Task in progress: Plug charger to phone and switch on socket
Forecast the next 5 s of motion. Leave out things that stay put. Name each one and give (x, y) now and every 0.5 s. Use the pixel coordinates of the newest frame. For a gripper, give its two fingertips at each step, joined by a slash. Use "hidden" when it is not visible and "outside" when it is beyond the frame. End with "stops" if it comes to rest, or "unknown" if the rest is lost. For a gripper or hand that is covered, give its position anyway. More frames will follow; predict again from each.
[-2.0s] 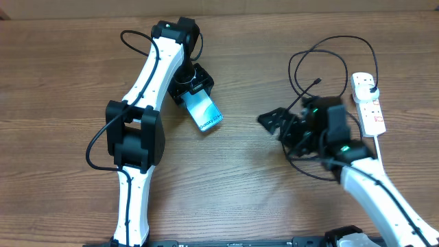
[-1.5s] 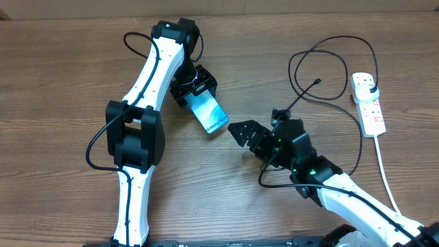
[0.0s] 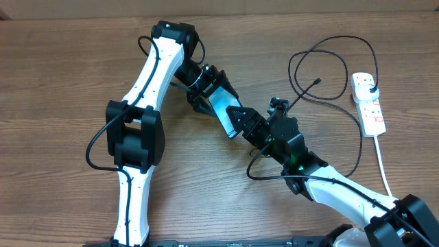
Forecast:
Galaxy smartphone with blue screen: (226, 113) (229, 117) (230, 119) (234, 117) (240, 115) (245, 114) (253, 121) (265, 132) (265, 133) (261, 125) (256, 121)
robot's left gripper: (219, 114)/(237, 97) (224, 118)/(243, 103) (222, 119)/(242, 104) (222, 119)/(242, 104) (217, 115)/(242, 93) (191, 90)/(201, 61) (174, 73)/(191, 65) (146, 123)/(177, 139) (161, 131)/(184, 117) (176, 139)/(191, 112) (191, 127)/(200, 108)
robot's right gripper: (230, 109)/(240, 118) (236, 115)/(237, 116) (236, 117)/(236, 117) (236, 117)/(236, 117) (237, 117)/(237, 117) (252, 115)/(252, 115) (260, 119)/(260, 119) (273, 137)/(273, 137) (272, 137)/(272, 137) (266, 129)/(266, 129) (262, 123)/(262, 123)

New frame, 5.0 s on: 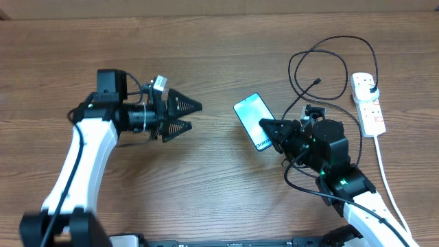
Galaxy smartphone with blue screen: (256, 121) (254, 121) (254, 120) (250, 116) (237, 120) (234, 122) (230, 118) (227, 125) (203, 116) (200, 121) (200, 122)
robot's left gripper: (191, 127)/(200, 108) (164, 125)/(187, 116) (192, 126)/(210, 104) (218, 122)/(224, 94) (228, 118)/(233, 96) (231, 115)/(234, 102) (233, 111)/(233, 111) (225, 118)/(225, 118) (197, 109)/(198, 109) (197, 116)/(198, 115) (197, 116)/(197, 115)
robot's right gripper: (262, 123)/(262, 123) (261, 123)/(261, 123) (261, 121)/(261, 121) (258, 117)/(258, 117) (244, 119)/(244, 119) (236, 121)/(236, 121) (234, 119)/(234, 123) (239, 129)/(240, 147) (258, 129)/(268, 156) (278, 105)/(295, 126) (308, 83)/(323, 98)

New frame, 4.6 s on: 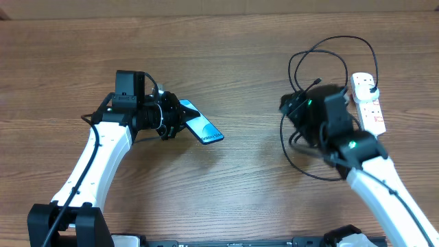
Galaxy smartphone with blue screen: (200, 122) (200, 123) (200, 123) (200, 123) (200, 124) (201, 115) (204, 99) (199, 94) (200, 94) (202, 94) (204, 94)
black charger cable plug: (316, 82) hidden hidden hidden hidden hidden (272, 98) hidden hidden hidden (212, 128)
robot's left gripper: (197, 116)/(197, 115) (197, 116)/(197, 115) (197, 117)/(197, 116) (197, 117)/(197, 116) (196, 118)/(196, 118) (206, 97)/(206, 97) (213, 88)/(213, 88) (206, 86)/(206, 86) (206, 82)/(206, 82) (212, 84)/(212, 84) (212, 86)/(212, 86)
robot's right gripper: (287, 98)/(304, 118) (308, 81)/(323, 95) (305, 82)/(318, 93) (307, 84)/(314, 90) (305, 89)/(306, 89) (307, 80)/(307, 80) (283, 108)/(283, 108) (237, 156)/(237, 156) (219, 150)/(219, 150) stops

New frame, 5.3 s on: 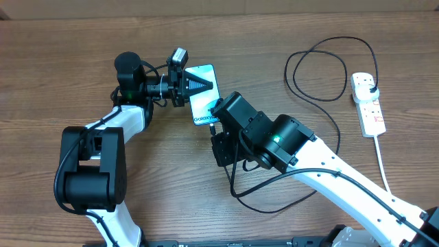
Galaxy smartphone with blue screen: (204, 95) (204, 94) (204, 94) (205, 95) (206, 97) (206, 97) (206, 97) (204, 96) (207, 89) (228, 93) (262, 101)
robot's left gripper: (212, 86)/(212, 86) (212, 86)/(212, 86) (212, 86)/(212, 86) (212, 86)/(212, 86) (215, 90)/(215, 90) (215, 89)/(215, 89) (215, 89)/(215, 89) (214, 89)/(214, 89) (217, 83)/(217, 83) (241, 92)/(241, 92) (270, 95)/(270, 95)
robot's right gripper: (219, 149)/(219, 149) (218, 148)/(218, 148) (217, 148)/(217, 148) (216, 144)/(216, 144) (211, 143)/(223, 139) (209, 144)/(219, 140) (209, 146)/(214, 144) (209, 142)/(209, 142) (209, 141)/(213, 139) (200, 130)/(238, 124) (244, 126)/(286, 126)

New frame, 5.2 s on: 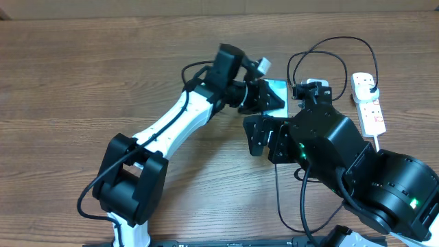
Galaxy smartphone with blue screen: (275, 105) (233, 121) (231, 133) (231, 127) stops
black charger cable plug: hidden (230, 154) (228, 163) (229, 157) stops
robot's left gripper: (281, 103)/(282, 103) (239, 116)/(240, 116) (238, 129)/(238, 129) (235, 124)/(238, 123) (230, 119)/(241, 117) (225, 122)/(238, 119) (218, 119)/(240, 114) (193, 119)/(221, 115) (106, 59)/(153, 54) (82, 81)/(133, 73) (74, 90)/(127, 81)
robot's right gripper: (250, 122)/(292, 124) (250, 123)/(293, 125) (243, 124)/(286, 127) (252, 122)/(295, 126) (254, 110)/(298, 116) (255, 110)/(299, 116) (253, 111)/(297, 117) (268, 105)/(312, 115) (389, 90)/(390, 92) (393, 104)/(393, 104) (379, 101)/(379, 101)

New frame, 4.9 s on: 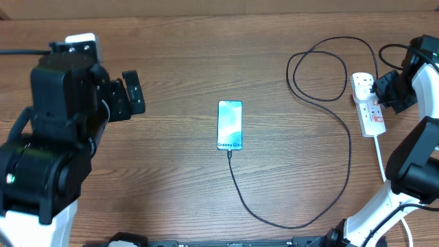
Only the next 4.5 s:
robot's left gripper: (80, 86)/(131, 78) (36, 124)/(97, 113) outside/(63, 158) outside/(74, 230) outside outside outside outside outside outside/(76, 232)
robot's right gripper: (381, 101)/(381, 101) (377, 101)/(377, 101) (377, 102)/(377, 102) (370, 106)/(370, 106) (379, 101)/(379, 101) (378, 101)/(378, 101) (365, 108)/(365, 108) (395, 68)/(395, 68) outside outside

